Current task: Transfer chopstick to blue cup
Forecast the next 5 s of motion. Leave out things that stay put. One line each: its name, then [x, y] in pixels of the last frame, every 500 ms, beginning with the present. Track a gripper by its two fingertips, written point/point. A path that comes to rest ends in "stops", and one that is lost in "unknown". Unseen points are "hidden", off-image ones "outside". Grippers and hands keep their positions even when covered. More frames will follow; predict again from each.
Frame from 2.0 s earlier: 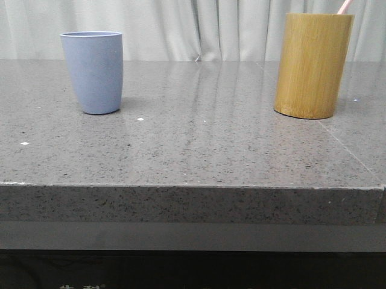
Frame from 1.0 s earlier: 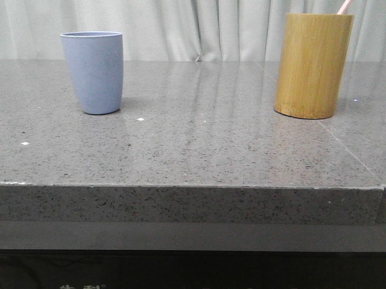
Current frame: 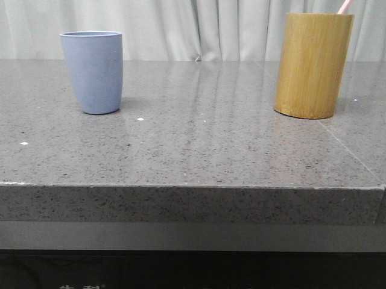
blue cup: [94, 72] [94, 72] [94, 72] [94, 72] [100, 71] [113, 68] [127, 65] [178, 60] [218, 62] [222, 69] [224, 72]
black gripper: outside outside outside outside outside outside outside [147, 38]/[158, 36] [187, 41]/[208, 38] [189, 45]/[226, 42] [192, 19]/[242, 20]

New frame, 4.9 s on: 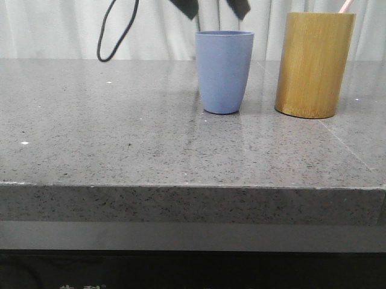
pink chopstick: [323, 43] [323, 43] [323, 43] [323, 43] [323, 43] [323, 43] [324, 41] [325, 39] [311, 12] hidden hidden

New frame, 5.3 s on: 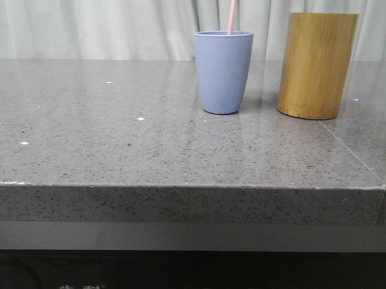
pink chopstick: [231, 25] [229, 40] [226, 42] stops

